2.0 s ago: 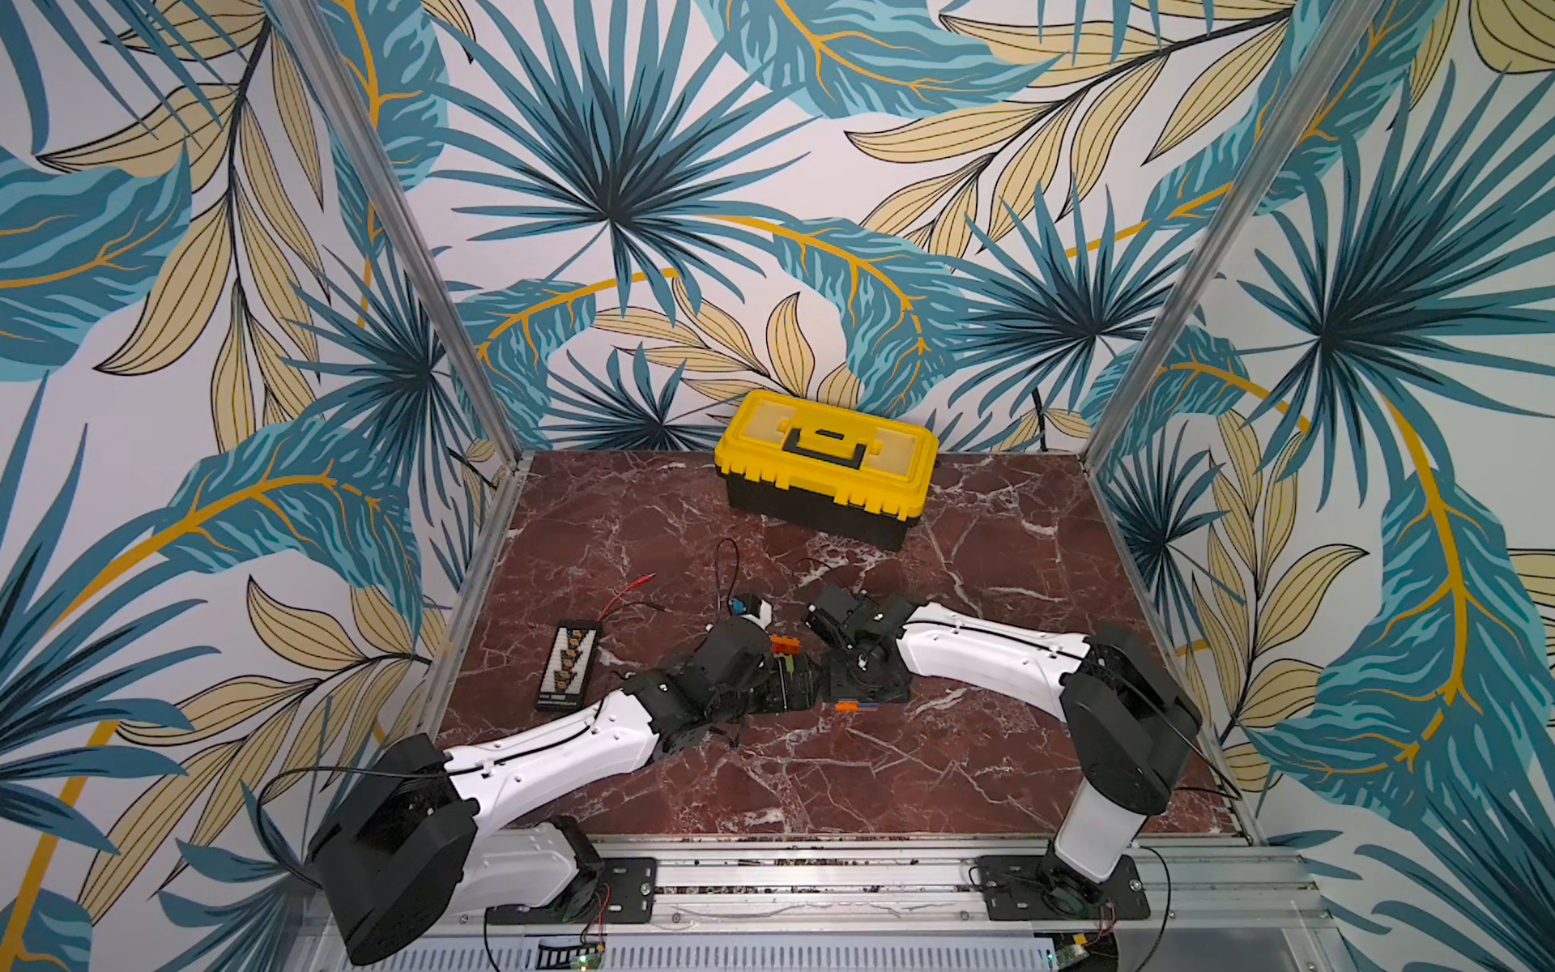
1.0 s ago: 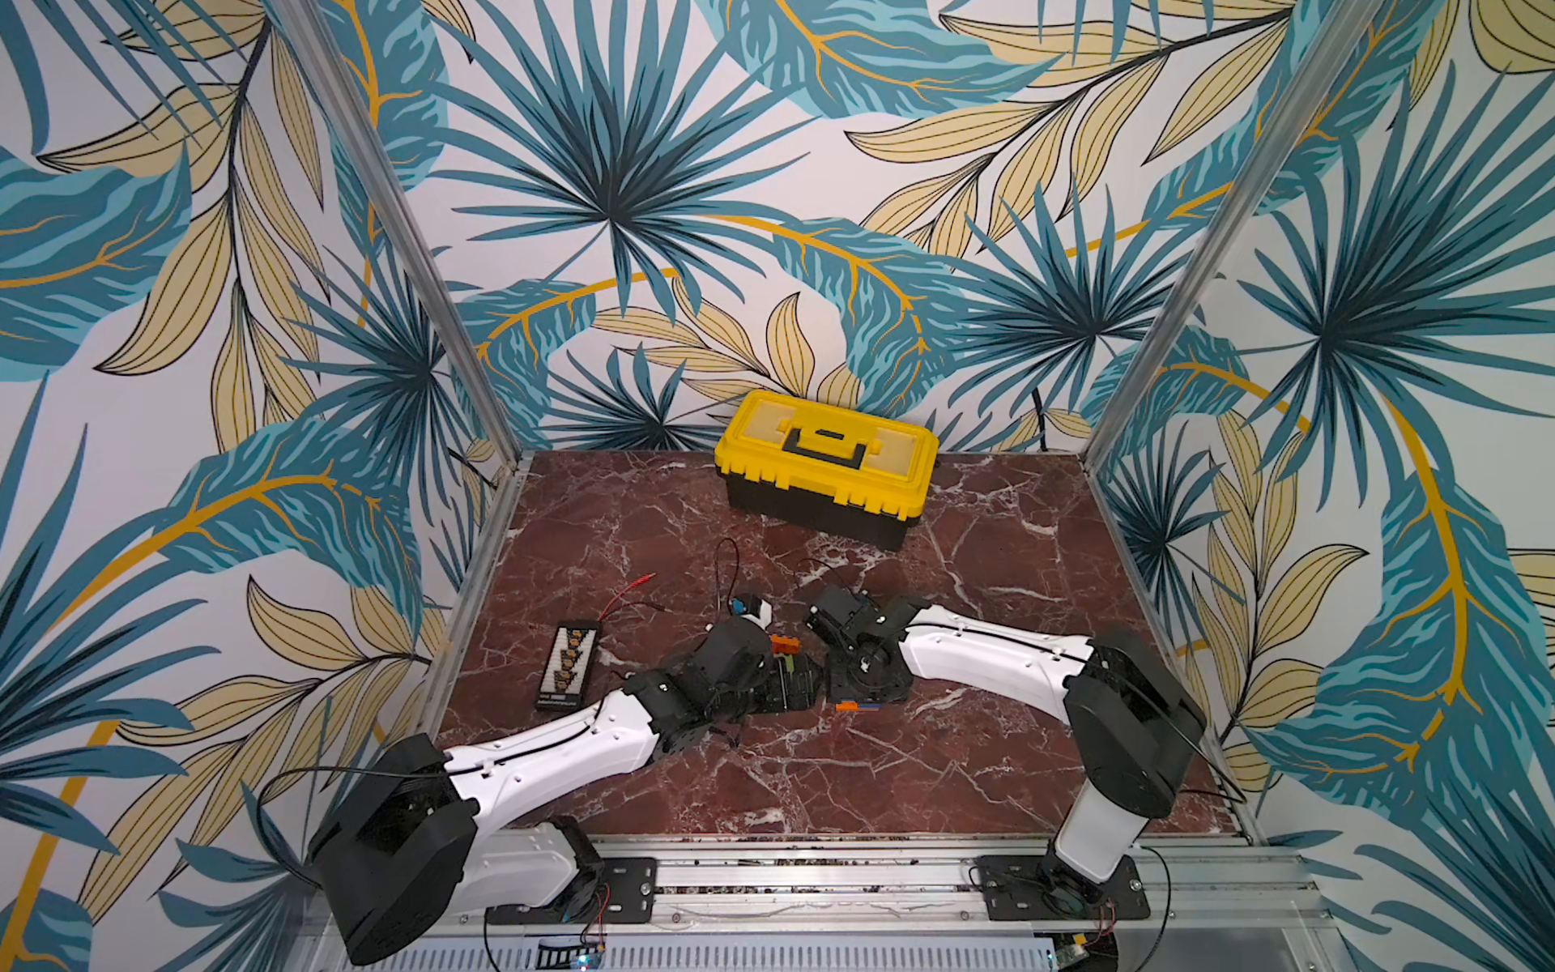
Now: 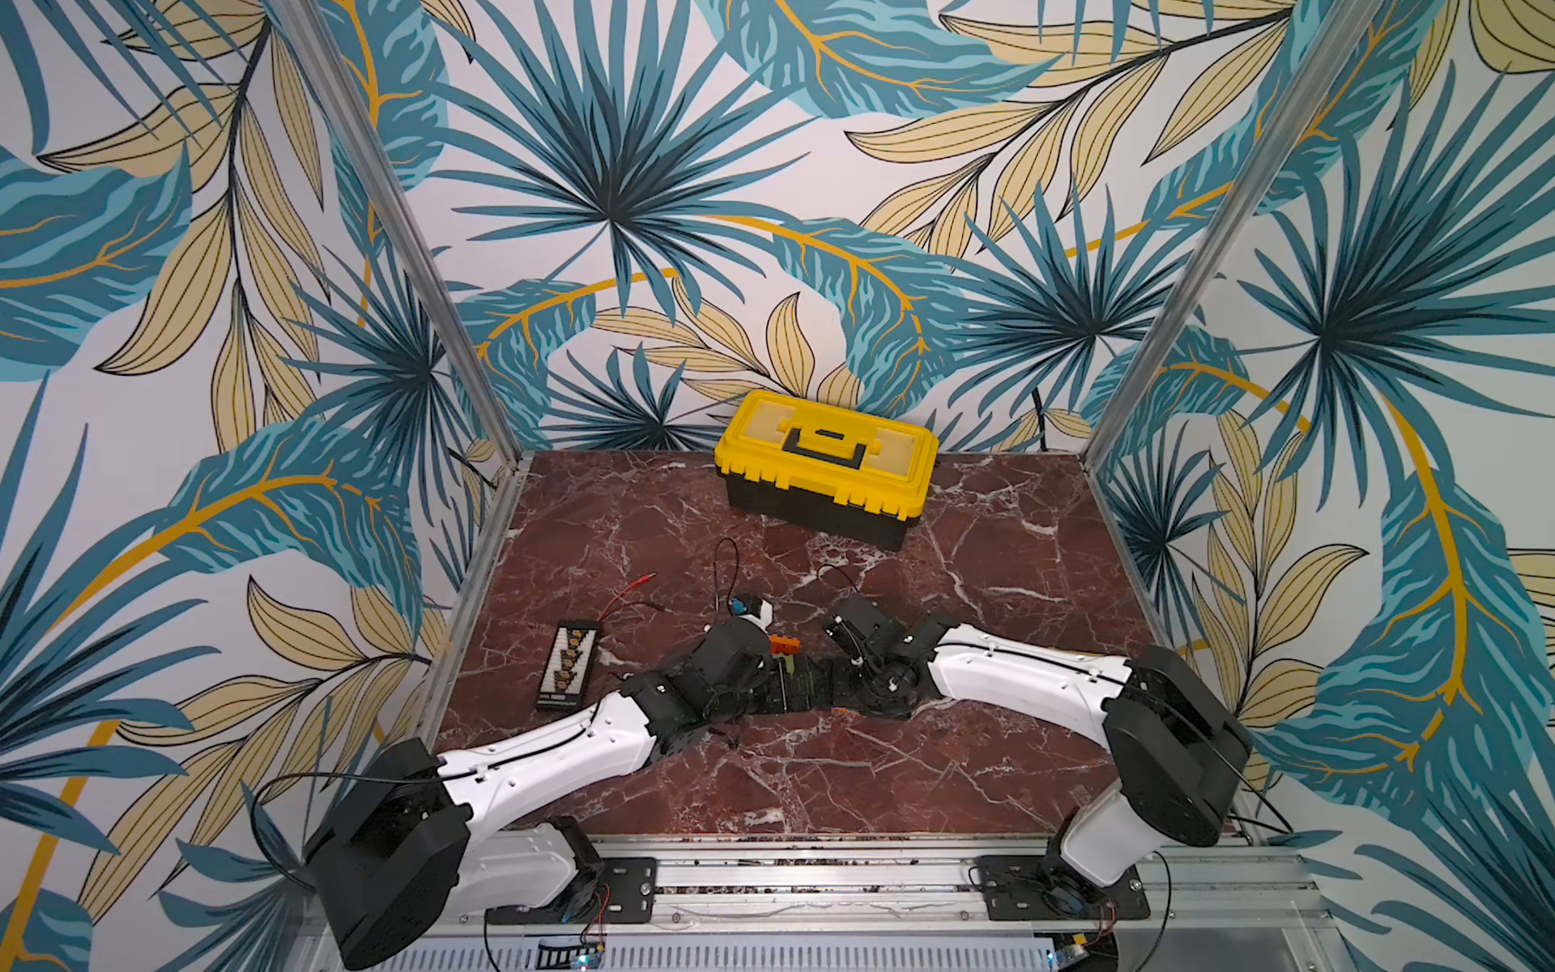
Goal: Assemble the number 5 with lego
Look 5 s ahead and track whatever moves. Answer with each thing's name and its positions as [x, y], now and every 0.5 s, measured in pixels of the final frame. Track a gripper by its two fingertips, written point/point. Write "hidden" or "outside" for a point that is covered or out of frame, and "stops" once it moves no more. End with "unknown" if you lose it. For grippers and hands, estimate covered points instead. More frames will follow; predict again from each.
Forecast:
robot's left gripper: [766, 678]/[822, 673] [766, 667]/[821, 663] [766, 668]/[821, 665] [766, 671]/[822, 668] [766, 672]/[821, 668] [765, 673]/[821, 669] [763, 672]/[818, 668] [760, 672]/[817, 668] [707, 635]/[769, 634] [553, 602]/[622, 584] [554, 592]/[619, 580]
robot's right gripper: [817, 700]/[870, 706] [852, 690]/[900, 681] [840, 701]/[867, 668] [842, 701]/[862, 677] [838, 695]/[850, 681] [824, 693]/[835, 683] [826, 691]/[842, 679] [831, 683]/[850, 669] [905, 610]/[965, 592] [1004, 614]/[1070, 626] [996, 576]/[1058, 587]

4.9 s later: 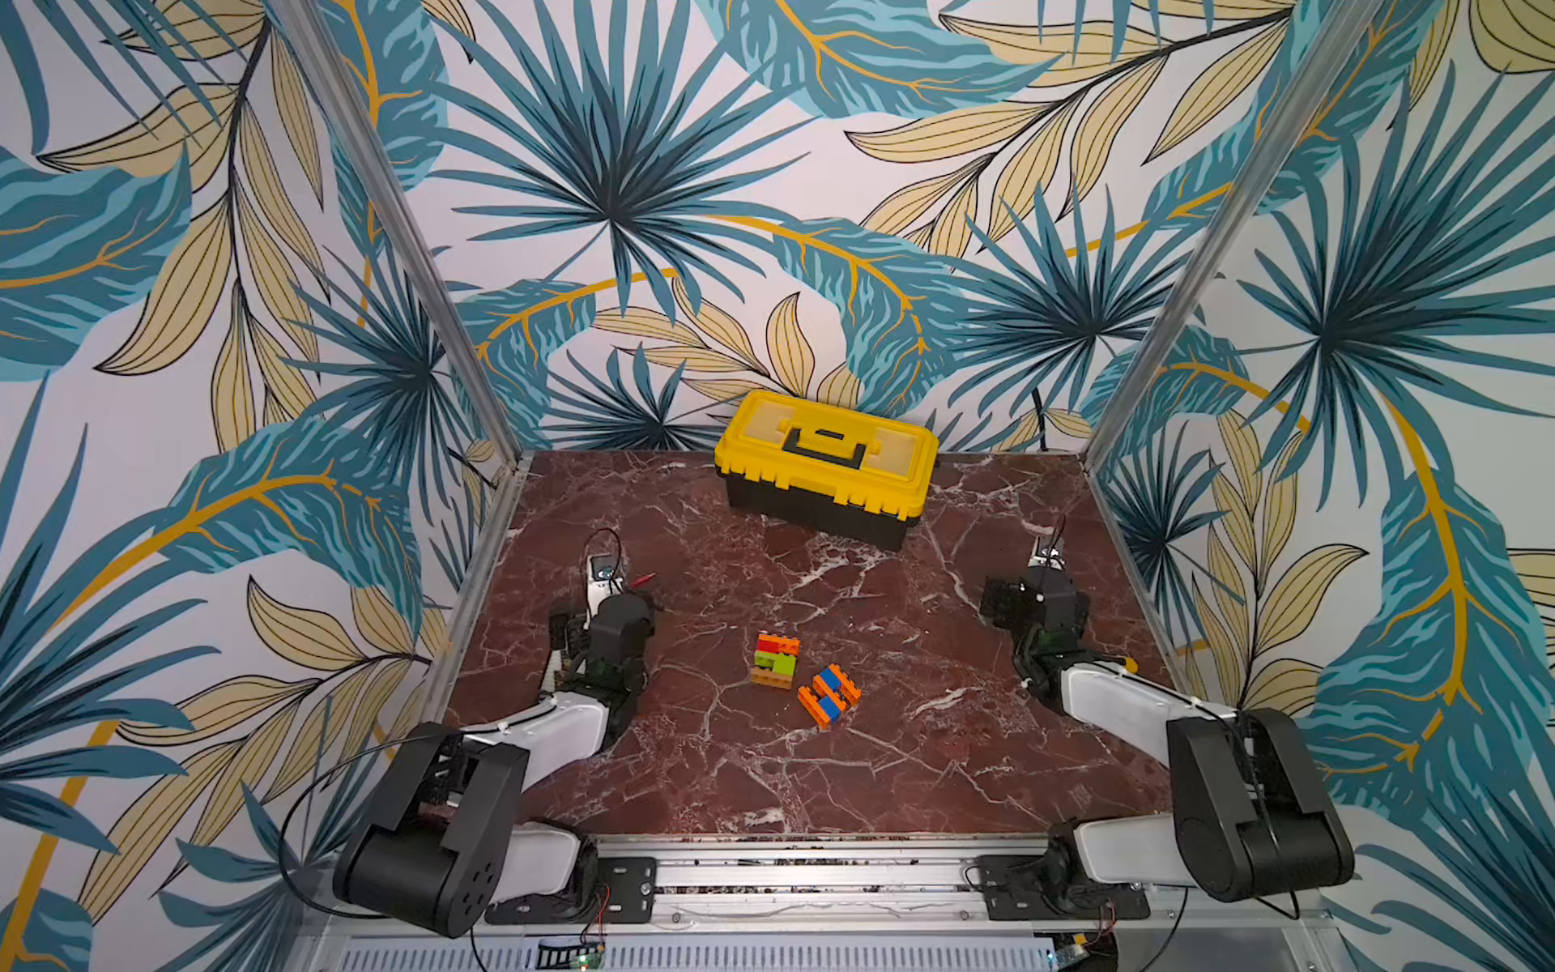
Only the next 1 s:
robot's right gripper: [1000, 578]/[1063, 591] [981, 573]/[1041, 580] [974, 576]/[1033, 580]

